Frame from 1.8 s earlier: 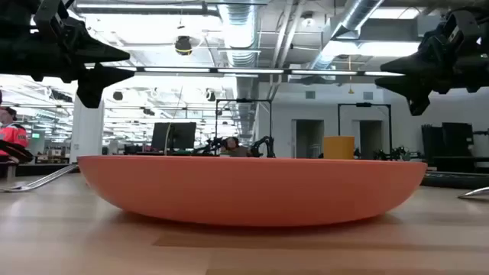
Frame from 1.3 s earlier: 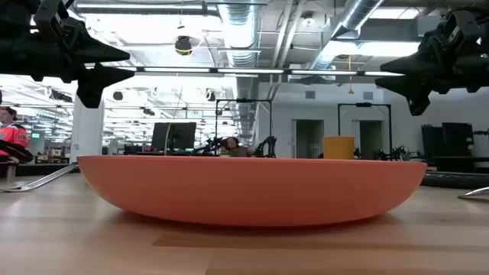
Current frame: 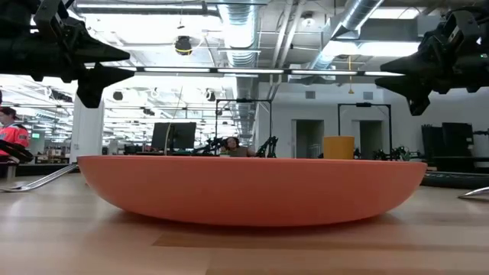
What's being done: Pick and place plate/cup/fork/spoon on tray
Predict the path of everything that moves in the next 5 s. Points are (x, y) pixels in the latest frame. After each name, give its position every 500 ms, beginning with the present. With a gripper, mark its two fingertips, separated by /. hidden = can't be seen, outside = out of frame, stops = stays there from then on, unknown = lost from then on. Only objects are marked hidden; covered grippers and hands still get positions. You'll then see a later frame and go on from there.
orange plate: (251, 189) (251, 189) (251, 189) (251, 189) (251, 189) (241, 176) (227, 158) (214, 141) (266, 133) (279, 129) (248, 137)
robot's left gripper: (133, 75)/(129, 60) (134, 79)/(133, 61) (135, 78)/(135, 59) (136, 17)/outside (186, 7)/outside (126, 121)/(140, 92) (142, 185)/(162, 173) (140, 192)/(153, 187) (178, 175)/(178, 175) (184, 135)/(184, 135) (205, 115)/(205, 115)
robot's right gripper: (379, 72)/(375, 87) (379, 72)/(375, 87) (379, 69)/(375, 87) (374, 70)/(373, 88) outside/(384, 18) (391, 53)/(391, 76) (373, 103)/(378, 120) (366, 117)/(372, 133) stops

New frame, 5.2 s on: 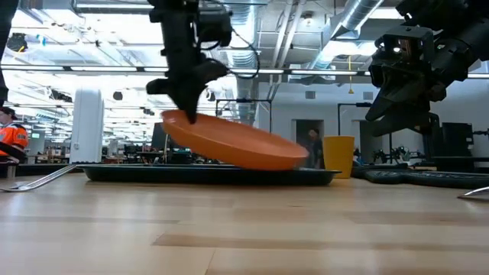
orange plate: (235, 142) (198, 141) (186, 146) (186, 151) (185, 157) (186, 163) (225, 159) (263, 163) stops
robot's left gripper: (188, 124)/(188, 124) (159, 118)/(159, 118) (137, 138)/(137, 138) (136, 144)/(136, 144) (135, 146)/(135, 146) (135, 164)/(135, 164) (174, 161)/(174, 161) (206, 166)/(206, 166) (202, 165)/(202, 165) (200, 166)/(210, 163) (204, 163)/(219, 158)
robot's right gripper: (366, 120)/(372, 136) (363, 121)/(369, 136) (361, 121)/(368, 136) (361, 121)/(368, 136) (361, 121)/(368, 136) (360, 121)/(367, 136) (355, 123)/(363, 136) (355, 123)/(363, 137) (355, 123)/(363, 137) (355, 123)/(363, 137) (351, 117)/(359, 132)

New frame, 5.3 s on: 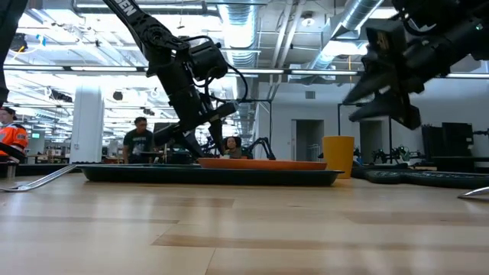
yellow-orange cup: (338, 157) (338, 157) (339, 157) (340, 157) (339, 153) (322, 135) (298, 136) (289, 151) stops
robot's left gripper: (207, 161)/(222, 155) (213, 157)/(227, 151) (233, 130)/(245, 122) (241, 113)/(252, 105) (239, 114)/(250, 107) (232, 119)/(243, 111) (223, 125)/(234, 117) (221, 126)/(232, 119) (221, 126)/(232, 119) (219, 126)/(230, 119) (177, 65)/(185, 54)
robot's right gripper: (341, 102)/(349, 118) (335, 82)/(346, 90) (358, 107)/(372, 112) (349, 132)/(362, 136) (352, 145)/(355, 146) (333, 113)/(333, 113) (300, 125)/(301, 125) (299, 142)/(300, 142) (297, 141)/(303, 142) (292, 128)/(304, 130) (319, 72)/(329, 76)

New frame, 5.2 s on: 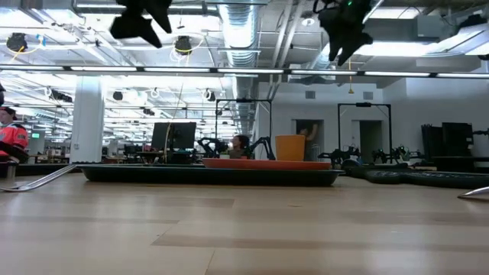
metal fork with pink handle: (24, 185) (24, 185) (24, 185) (24, 185) (23, 185) (27, 173) (60, 152) (124, 146) (163, 149) (167, 166) (167, 170)
robot's left gripper: (160, 48)/(168, 35) (99, 38)/(111, 27) outside outside outside outside (85, 122)/(88, 121) (164, 124)/(167, 124) (166, 152)/(169, 152) (164, 176)/(166, 175) (160, 177)/(168, 177)
robot's right gripper: (331, 61)/(340, 65) (350, 36)/(360, 43) (353, 15)/(360, 25) stops

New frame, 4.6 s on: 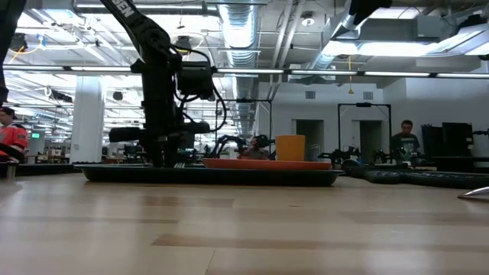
spoon with wooden handle: (480, 194) (480, 194) (480, 194) (480, 194) (480, 194) (480, 194) (471, 172) (457, 136) (294, 214) (229, 218) (229, 218)
robot's left gripper: (163, 177)/(166, 177) (159, 177)/(169, 176) (164, 170)/(181, 169) (165, 156)/(183, 156) (208, 106)/(225, 102) (236, 63)/(252, 55) (238, 56)/(253, 46) (241, 51)/(256, 41) (293, 5)/outside (244, 55)/(249, 36) (179, 118)/(186, 103)
robot's right gripper: (351, 15)/(356, 25) (351, 15)/(356, 25) (358, 16)/(363, 26) (424, 23)/(431, 39) outside outside outside outside outside (450, 68)/(453, 85) (411, 100)/(391, 117)

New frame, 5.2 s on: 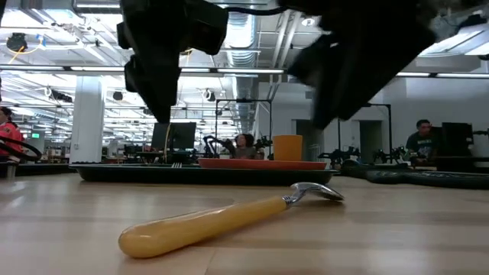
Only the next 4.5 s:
spoon with wooden handle: (229, 218) (247, 218) (284, 160) (357, 47) hidden hidden hidden hidden hidden hidden
robot's left gripper: (163, 121)/(167, 106) (136, 124)/(133, 111) (138, 124)/(135, 113) (143, 99)/(139, 87) outside outside outside outside outside outside
robot's right gripper: (343, 118)/(321, 128) (327, 217)/(283, 206) (302, 196)/(300, 195) (313, 37)/(313, 38) outside outside outside outside outside outside

